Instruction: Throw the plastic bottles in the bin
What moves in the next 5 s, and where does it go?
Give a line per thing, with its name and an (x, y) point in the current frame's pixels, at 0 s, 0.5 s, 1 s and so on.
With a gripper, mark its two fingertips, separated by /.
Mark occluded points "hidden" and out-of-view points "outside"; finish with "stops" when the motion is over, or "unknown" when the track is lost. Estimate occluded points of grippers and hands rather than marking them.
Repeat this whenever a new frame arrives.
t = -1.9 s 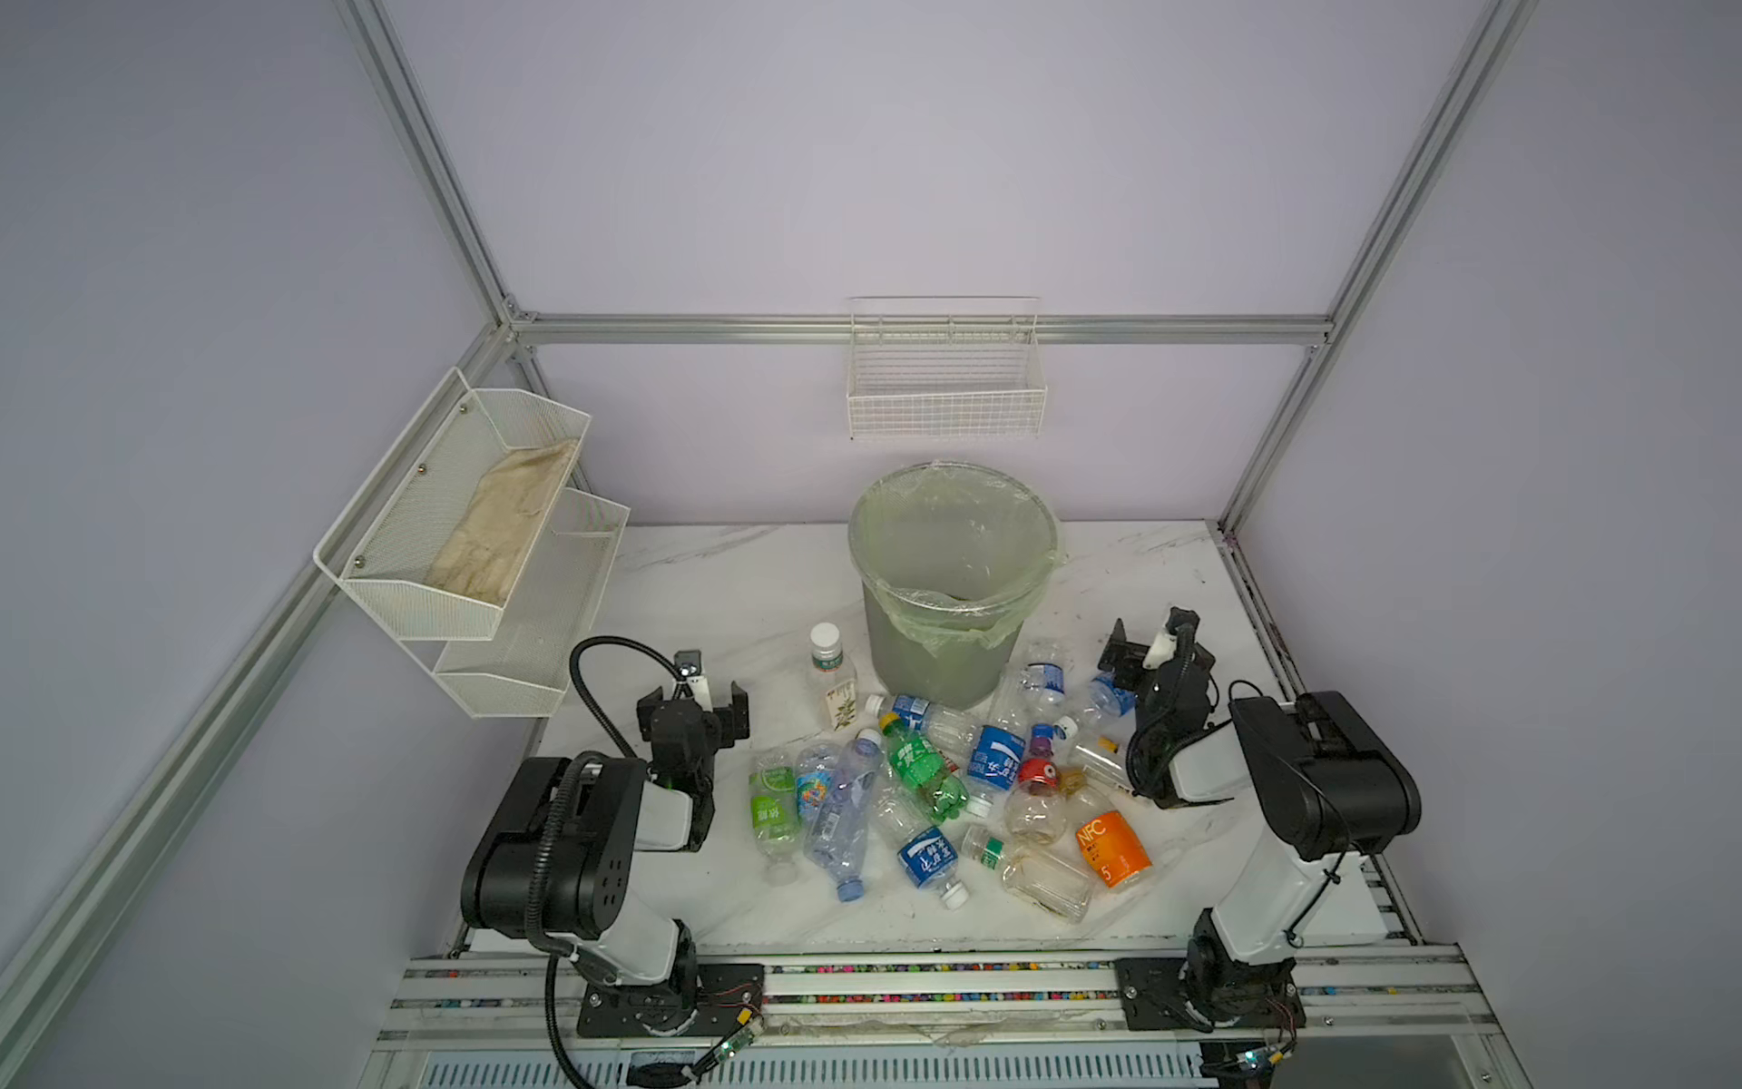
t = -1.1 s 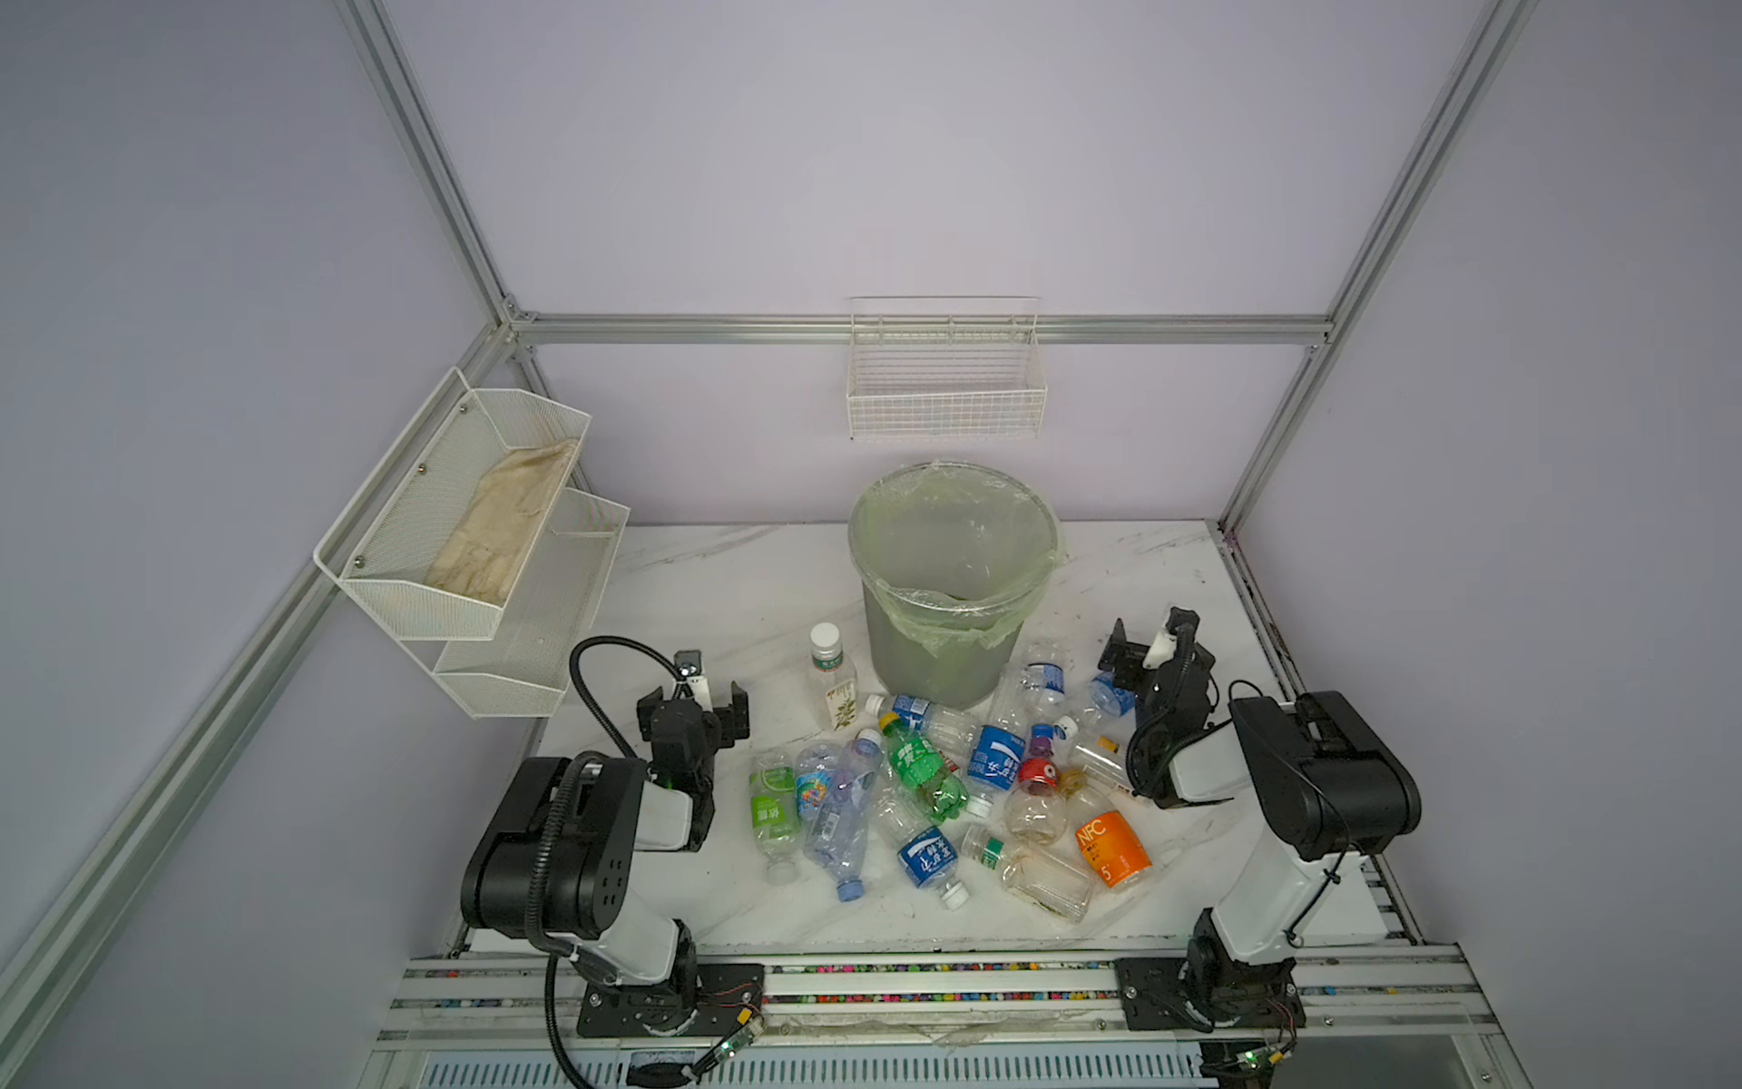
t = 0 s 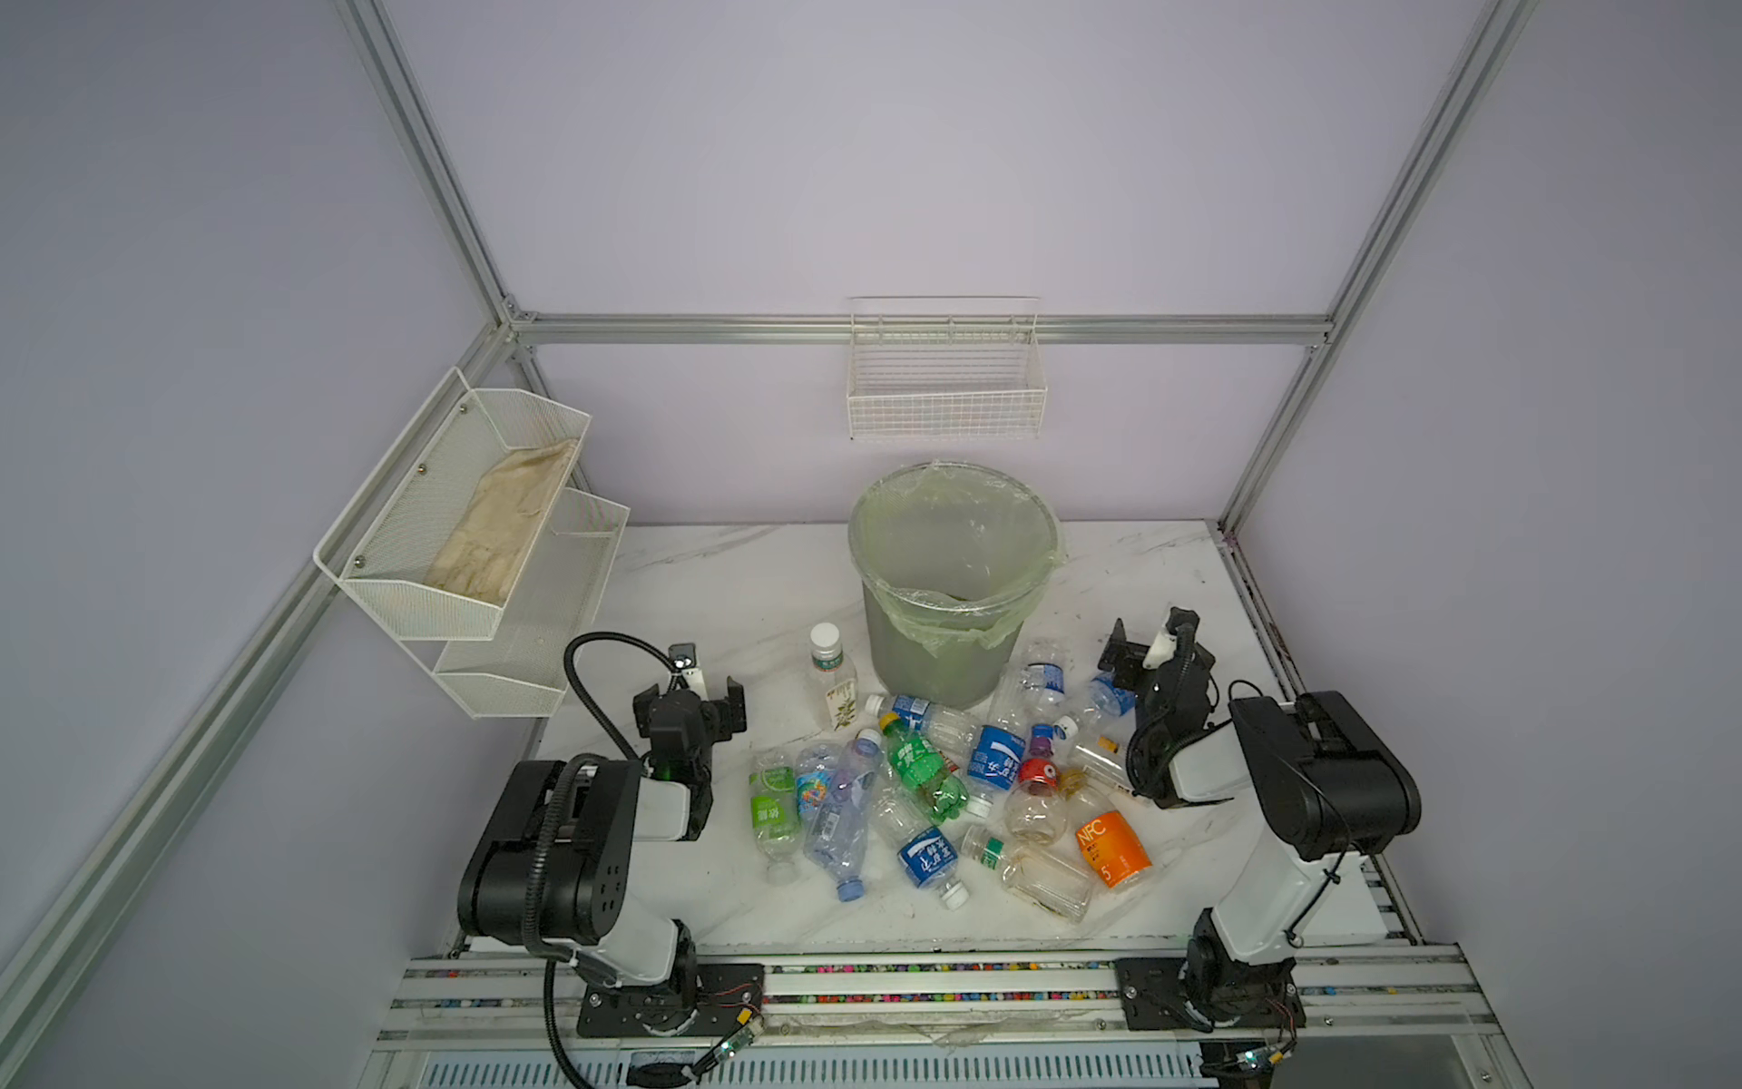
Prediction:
clear bottle with white cap: (846, 795) (846, 795) (846, 795) (846, 795) (846, 795) (846, 795) (846, 795) (846, 795) (849, 788) (847, 761) (846, 700)
robot's left gripper: (660, 687)/(727, 682) (601, 626)/(682, 606) (636, 692)/(714, 676) (666, 715)/(740, 706) (712, 722)/(779, 720) (778, 747)/(841, 762) (807, 787)/(868, 809) (810, 799)/(868, 818) (821, 809)/(861, 820) (830, 793)/(857, 800) (839, 731)/(864, 740)
robot's right gripper: (1118, 621)/(1184, 633) (1163, 560)/(1236, 580) (1118, 588)/(1164, 606) (1044, 662)/(1096, 677) (996, 704)/(1051, 714) (999, 701)/(1053, 713) (1010, 718)/(1066, 730) (1010, 722)/(1065, 734) (1018, 722)/(1073, 734) stops

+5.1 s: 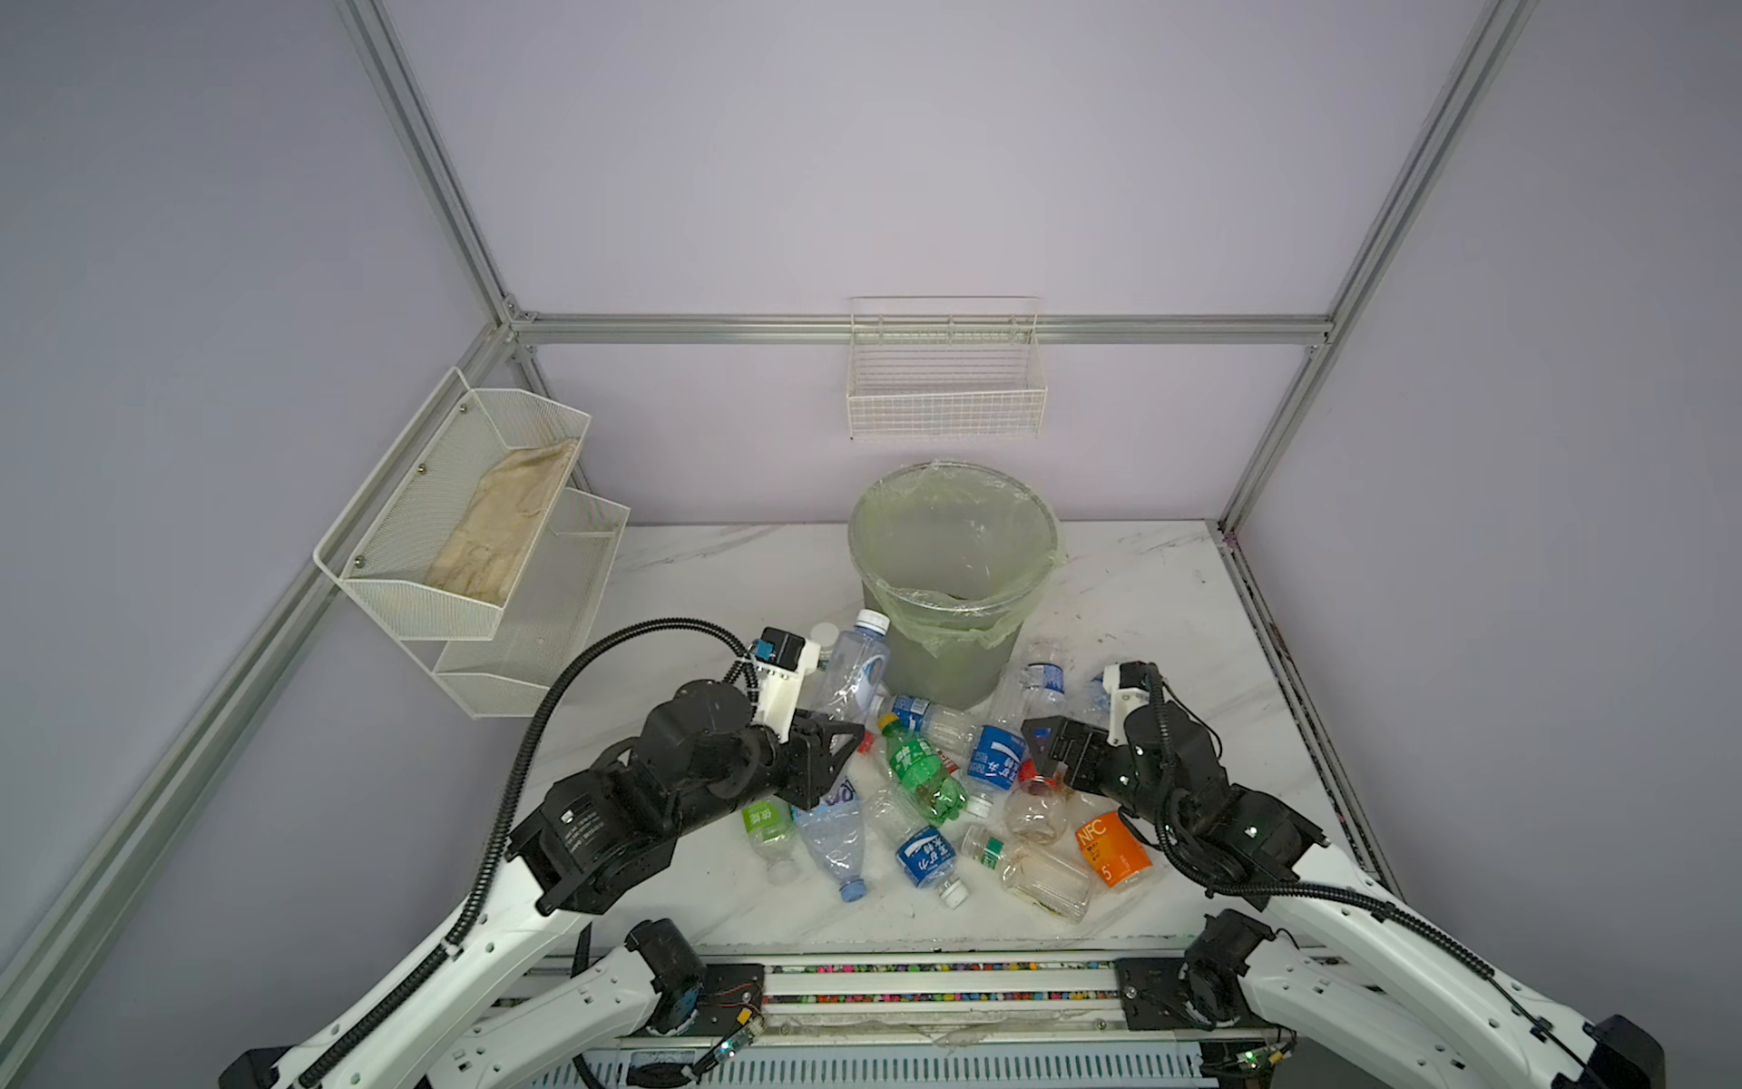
clear bottle with white cap: (846, 692) (826, 626) (878, 560) (940, 485) (958, 457) hidden hidden hidden hidden hidden hidden
robot's left gripper: (836, 722)/(861, 732) (821, 663)/(846, 677) (873, 587)/(899, 600) (930, 520)/(957, 532) (923, 494)/(992, 506) (846, 439)/(936, 472) (782, 602)/(858, 642) (758, 657)/(831, 696) (755, 686)/(826, 722) (746, 695)/(817, 730) (740, 697)/(811, 732)
robot's right gripper: (1025, 726)/(1080, 741) (1024, 727)/(1078, 742) (1031, 732)/(1084, 748) (1042, 734)/(1093, 750) (1052, 744)/(1104, 760) (1046, 749)/(1101, 765) (1029, 761)/(1085, 766) (942, 856)/(1010, 826) (998, 871)/(1074, 855) stops

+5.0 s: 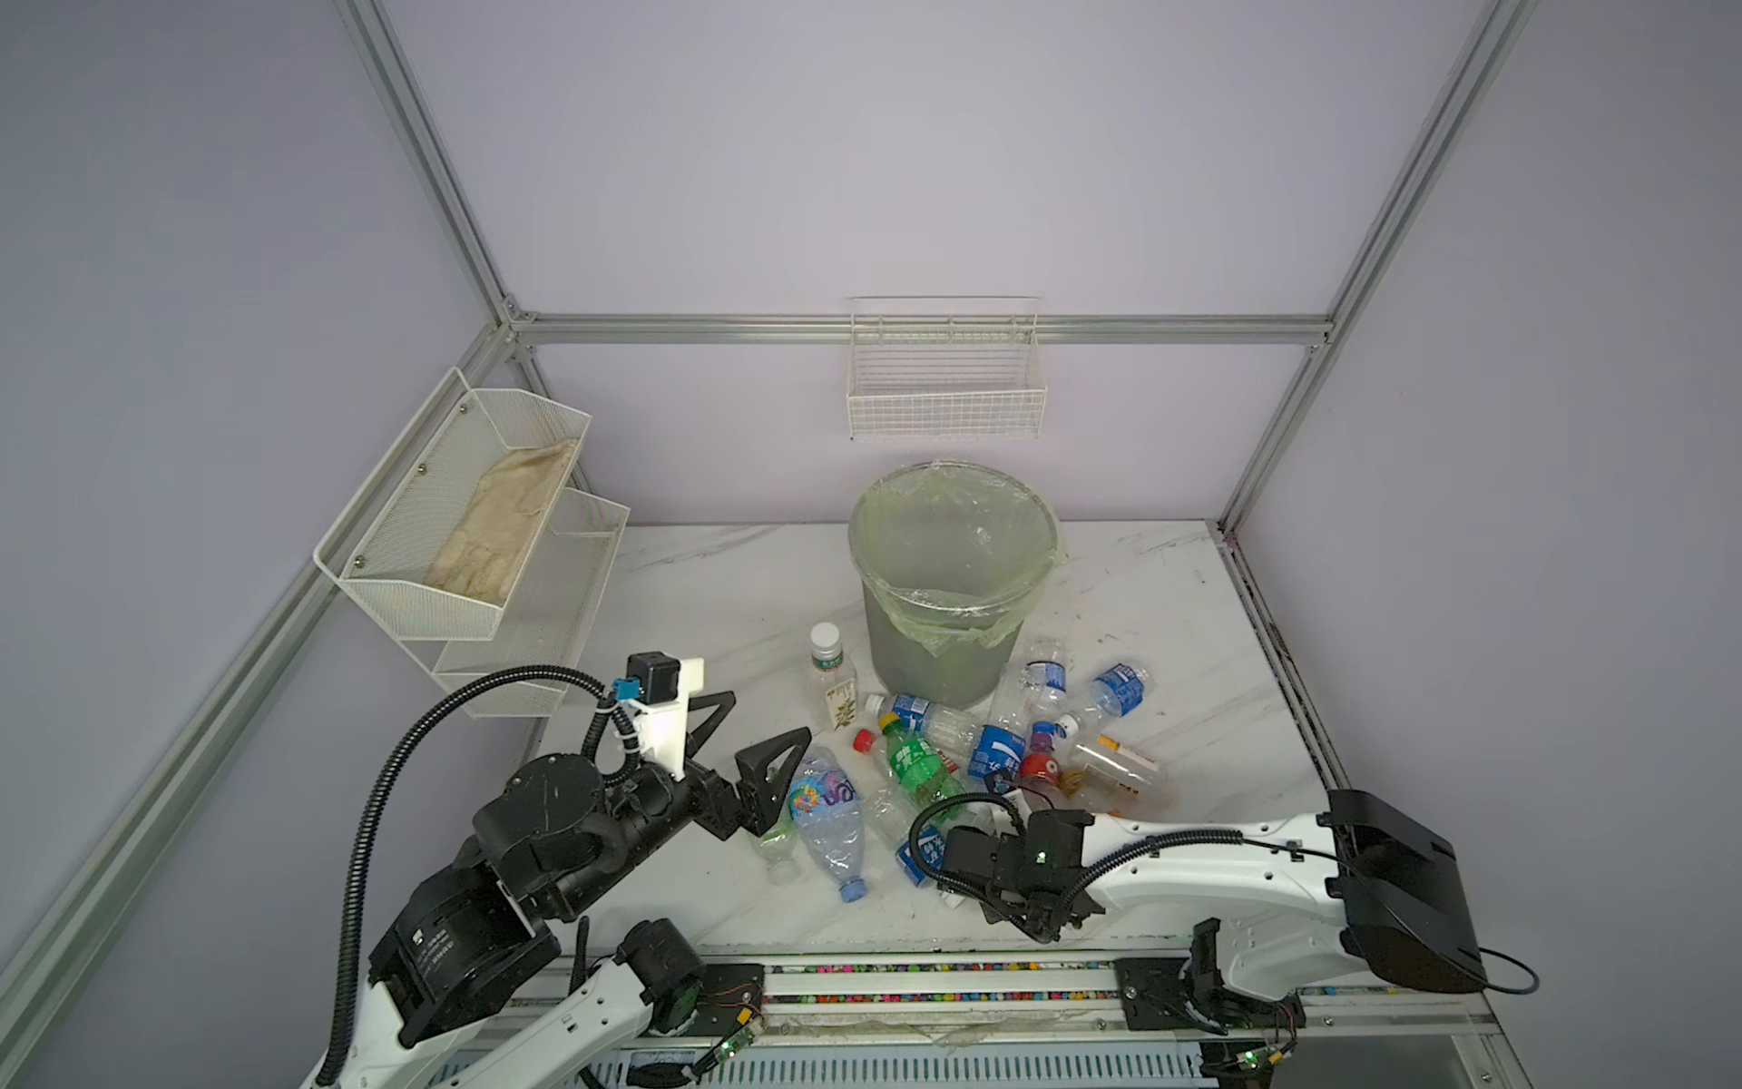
square clear bottle with green band: hidden (1026, 882) (1018, 855) (1034, 768) (1037, 672) (1028, 556) (976, 503) (969, 594) hidden hidden hidden
robot's left gripper: (740, 697)/(811, 732) (725, 702)/(797, 735) (722, 702)/(795, 734) (723, 712)/(795, 743) (738, 735)/(807, 759) (741, 741)/(809, 763) (742, 745)/(809, 765) (743, 749)/(810, 769) (752, 757)/(818, 773) (744, 783)/(814, 782) (731, 812)/(792, 798)
robot's right gripper: (995, 881)/(1066, 854) (986, 880)/(1035, 862) (972, 849)/(1015, 835) (1003, 747)/(1043, 739) (1004, 646)/(1048, 640) (996, 530)/(1047, 532) (952, 477)/(997, 480) (972, 459)/(1054, 464) (1029, 521)/(1092, 523) (1016, 564)/(1075, 567) (998, 618)/(1057, 618)

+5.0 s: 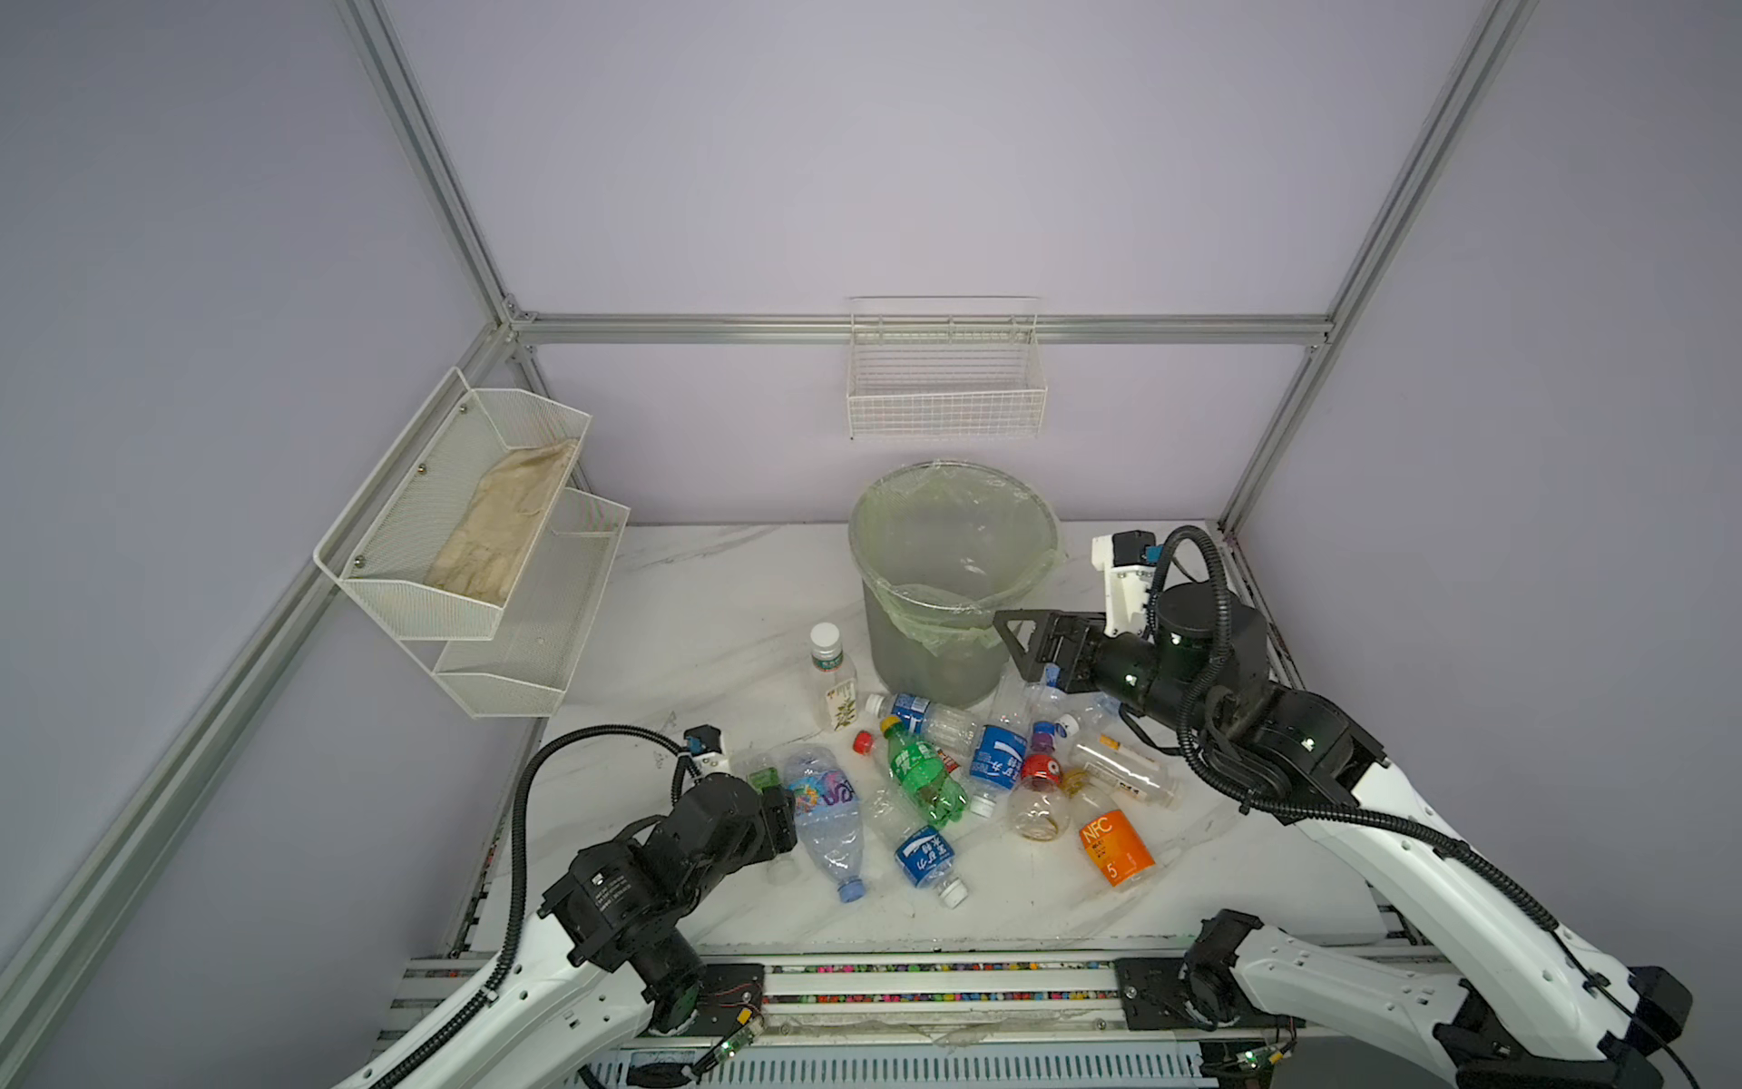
clear bottle with lime label: (768, 814) (768, 814) (768, 814) (764, 812) (757, 801) (746, 764) (742, 695) (772, 637) (823, 555) (917, 498) hidden
robot's left gripper: (731, 812)/(792, 798) (733, 819)/(788, 802) (731, 810)/(779, 791) (745, 804)/(777, 790) (735, 809)/(765, 796) (730, 759)/(759, 747) (724, 683)/(753, 676) (755, 627)/(782, 623) (803, 545)/(829, 542) (900, 483)/(928, 482) (947, 486)/(1031, 501)
robot's right gripper: (998, 618)/(1057, 618) (1003, 646)/(1062, 647) (1016, 658)/(1074, 660) (1020, 669)/(1077, 672) (1030, 672)/(1086, 677) (1036, 676)/(1091, 681) (1037, 701)/(1091, 708) (1037, 706)/(1091, 714) (1044, 710)/(1097, 717) (1054, 721)/(1109, 729) (1084, 721)/(1137, 729)

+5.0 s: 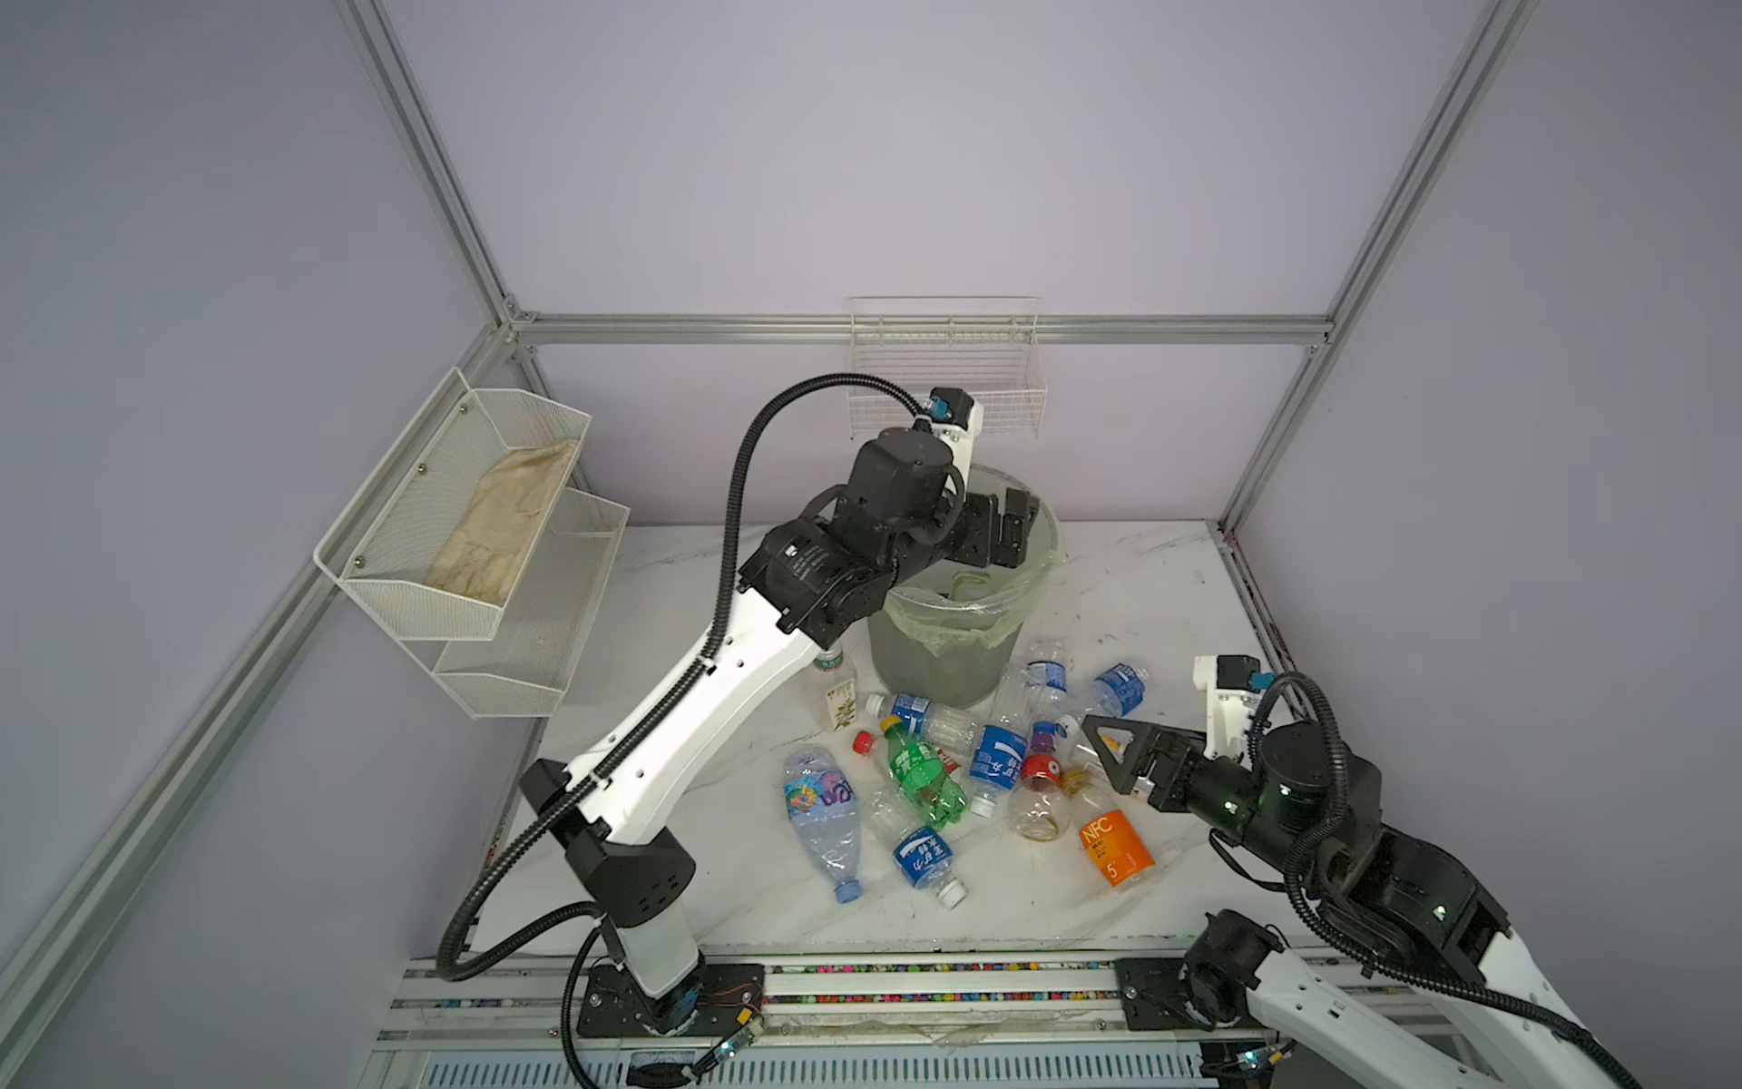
clear bottle with blue label: (1002, 746) (1002, 746) (1002, 746) (1002, 746) (1002, 746) (1002, 746) (1002, 746) (1011, 738) (1033, 709) (1095, 686) (1121, 632)
green soda bottle: (923, 770) (921, 774) (917, 779) (917, 779) (917, 779) (917, 779) (917, 779) (923, 789) (946, 828) (955, 844) (955, 844)
robot's left gripper: (947, 486)/(1031, 501) (823, 471)/(917, 486) (771, 617)/(853, 632) (742, 710)/(814, 715) (731, 761)/(798, 757) (733, 779)/(797, 772) (733, 786)/(796, 778) stops
robot's right gripper: (1084, 721)/(1137, 729) (1077, 729)/(1133, 743) (1044, 735)/(1105, 751) (1014, 731)/(1071, 746) (1001, 733)/(1053, 747) (989, 736)/(1039, 749) (984, 722)/(1032, 736) (987, 723)/(1025, 736) (1004, 695)/(1037, 711) (1079, 677)/(1107, 694) (1158, 619)/(1181, 636)

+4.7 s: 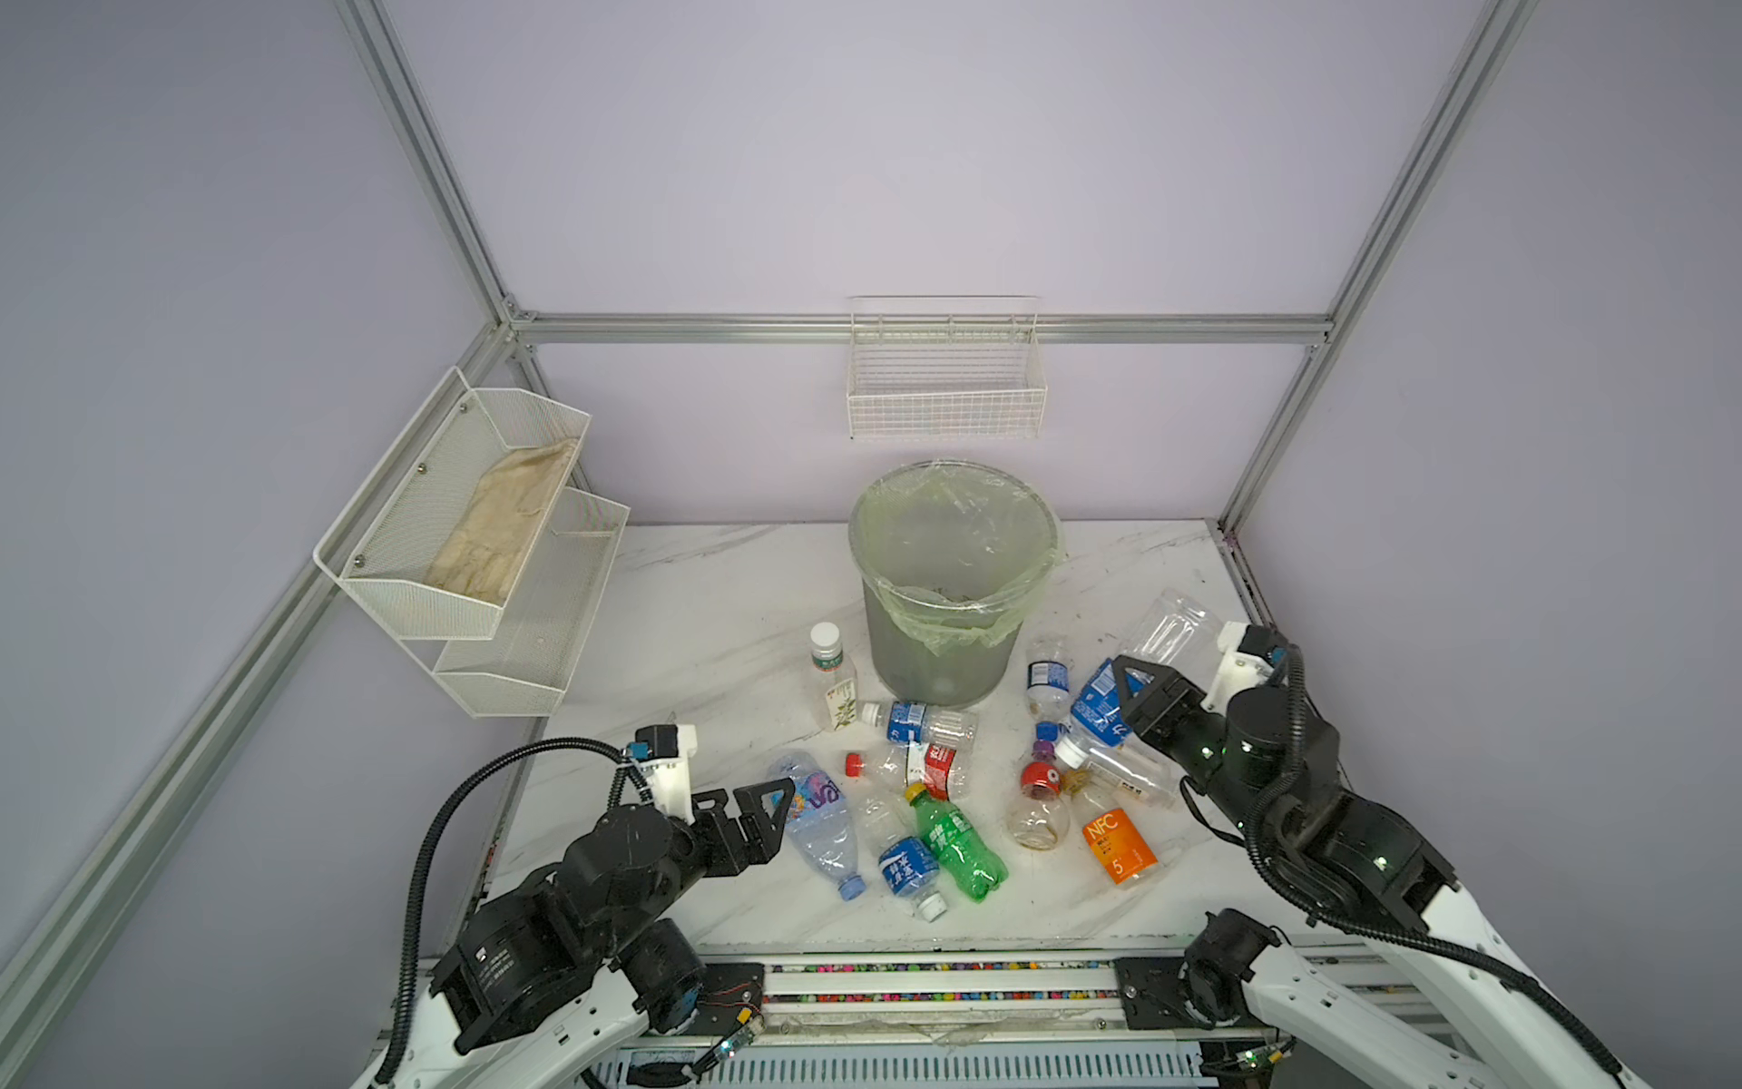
clear bottle with blue label: (1130, 678) (1116, 602) (1102, 525) (1051, 479) hidden hidden hidden hidden hidden hidden hidden
robot's right gripper: (1118, 661)/(1144, 679) (1157, 594)/(1181, 611) (1086, 507)/(1114, 522) (951, 434)/(1020, 457) (1026, 452)/(1097, 474) (1074, 501)/(1149, 529) (1066, 574)/(1140, 601) (1068, 638)/(1137, 668) (1074, 659)/(1130, 707) (1121, 702)/(1155, 769) (1121, 736)/(1146, 808)

